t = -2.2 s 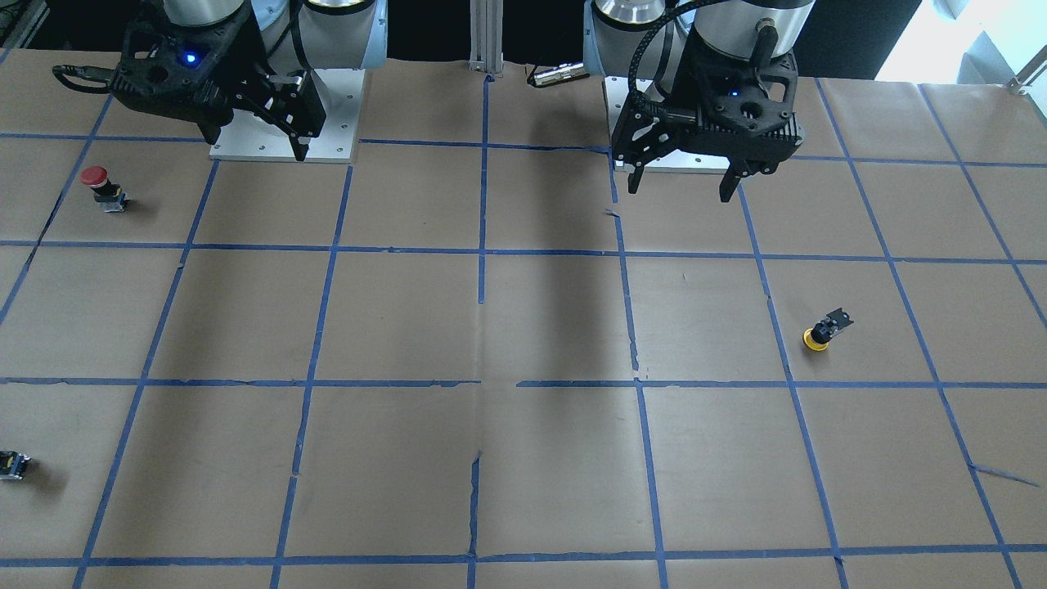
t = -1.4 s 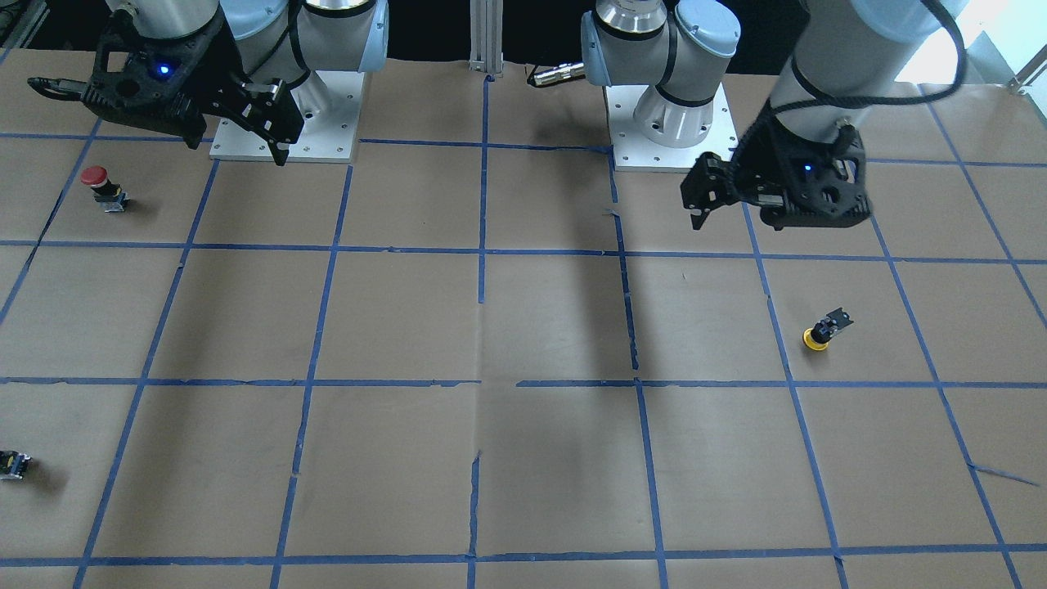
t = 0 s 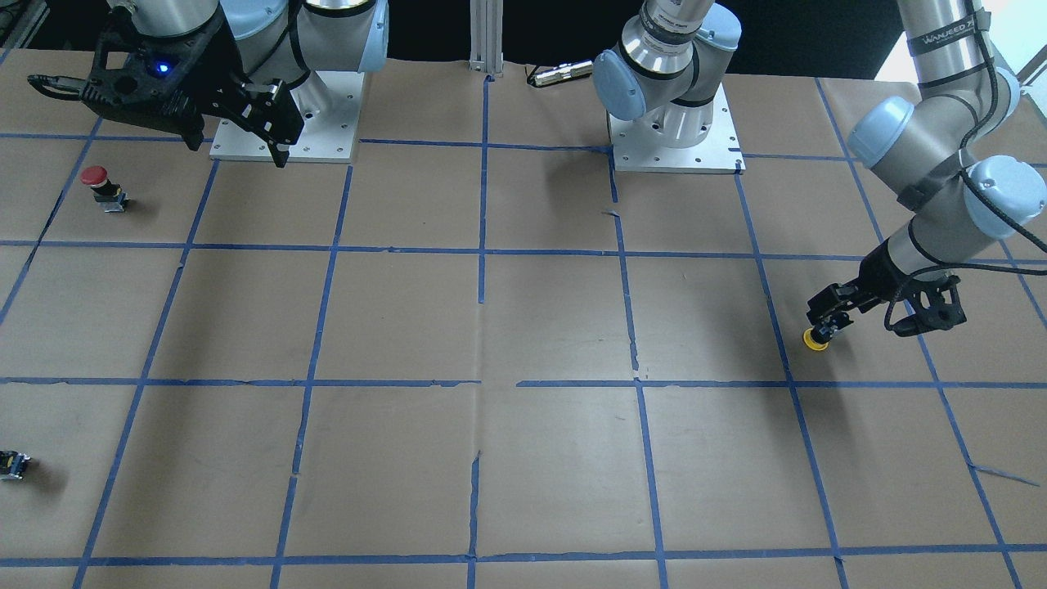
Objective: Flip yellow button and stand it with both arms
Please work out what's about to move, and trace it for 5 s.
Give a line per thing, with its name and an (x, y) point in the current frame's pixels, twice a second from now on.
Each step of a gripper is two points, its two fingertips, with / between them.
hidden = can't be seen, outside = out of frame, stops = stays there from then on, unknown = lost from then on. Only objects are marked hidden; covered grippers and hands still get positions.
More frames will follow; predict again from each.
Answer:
yellow push button: (826, 330) (821, 330) (784, 330) (675, 306) (564, 281) (510, 236) (458, 190) (410, 147) (402, 147) (394, 147) (374, 159)
robot's left gripper: (856, 308)/(811, 319) (852, 319)/(820, 327) (810, 321)/(791, 323) (713, 301)/(702, 298) (586, 281)/(581, 269) (497, 225)/(498, 202) (445, 164)/(452, 135) (422, 165)/(429, 136) (411, 171)/(419, 142) (409, 166)/(417, 136) (412, 178)/(428, 120)
robot's right gripper: (280, 161)/(201, 145) (282, 159)/(204, 144) (284, 160)/(206, 145) (280, 165)/(202, 150) (301, 179)/(239, 164) (318, 181)/(283, 169) (349, 170)/(328, 156) (367, 154)/(350, 138) (378, 148)/(362, 131) (382, 147)/(373, 138) (381, 146)/(372, 138)

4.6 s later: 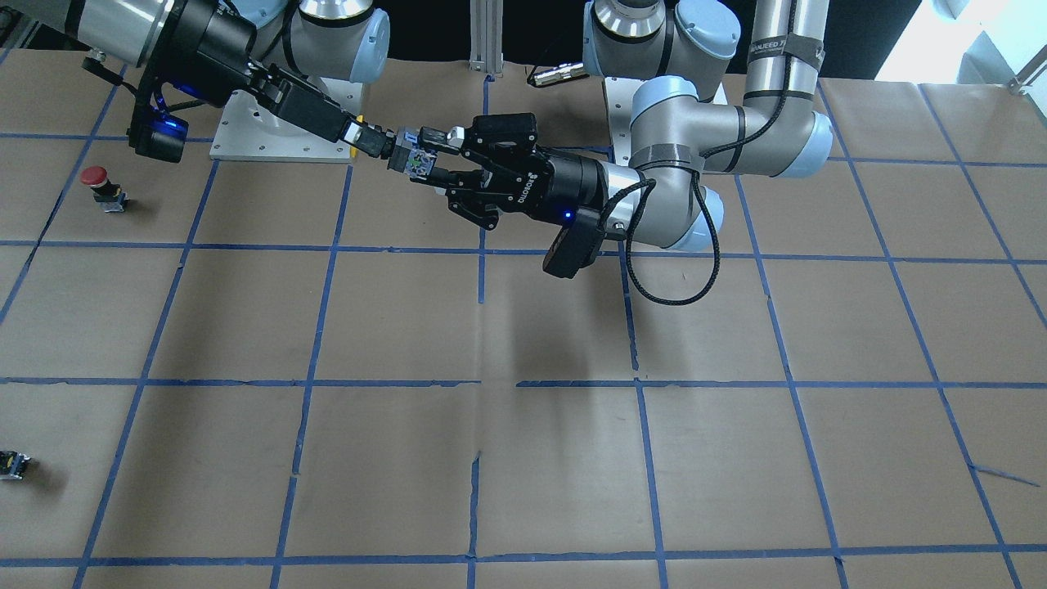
yellow push button: (393, 147) (369, 162) (332, 183) (261, 218) (189, 254) (143, 274) (97, 293) (55, 311) stops
robot's left gripper: (409, 165)/(418, 135) (413, 179)/(429, 114) (424, 203)/(402, 131) (454, 236)/(398, 173) (538, 217)/(465, 187) (686, 228)/(610, 223) (738, 227)/(659, 226) (739, 225)/(660, 223) (746, 219)/(668, 217) (752, 213)/(673, 211) (751, 212)/(673, 210)
robot's right gripper: (382, 147)/(373, 138) (378, 148)/(370, 139) (319, 179)/(306, 169) (257, 198)/(231, 197) (195, 249)/(165, 256) (131, 257)/(101, 274) (66, 291)/(40, 311) (61, 301)/(40, 324) (56, 301)/(41, 324) (55, 300)/(42, 323) (65, 296)/(52, 320)

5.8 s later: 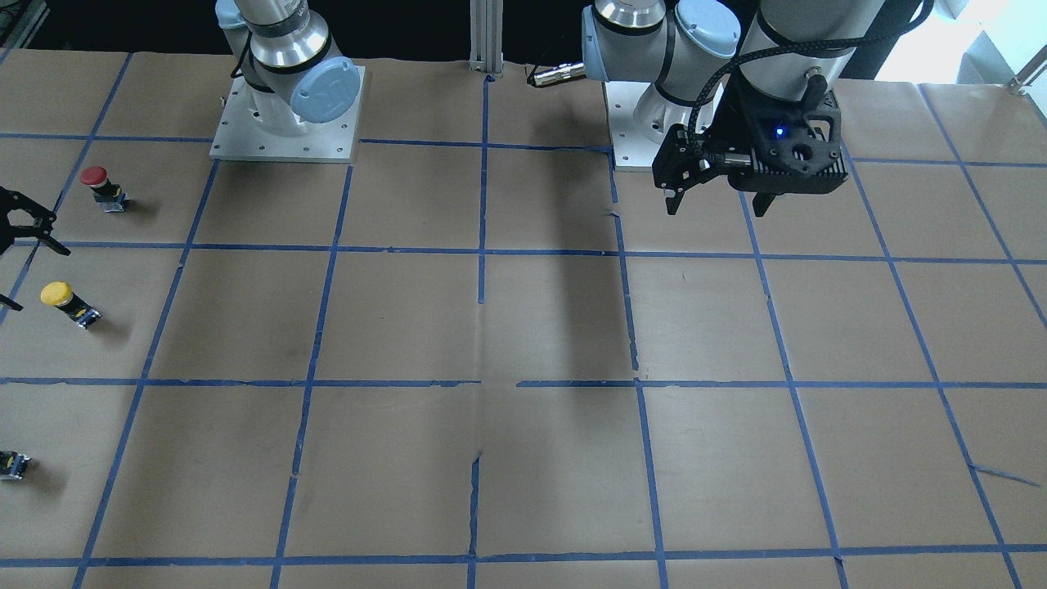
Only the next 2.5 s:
robot's right gripper: (67, 256)/(23, 306) (79, 227)/(18, 269) (135, 199)/(62, 227) (225, 177)/(152, 176) (297, 157)/(226, 143) (295, 154)/(224, 138)

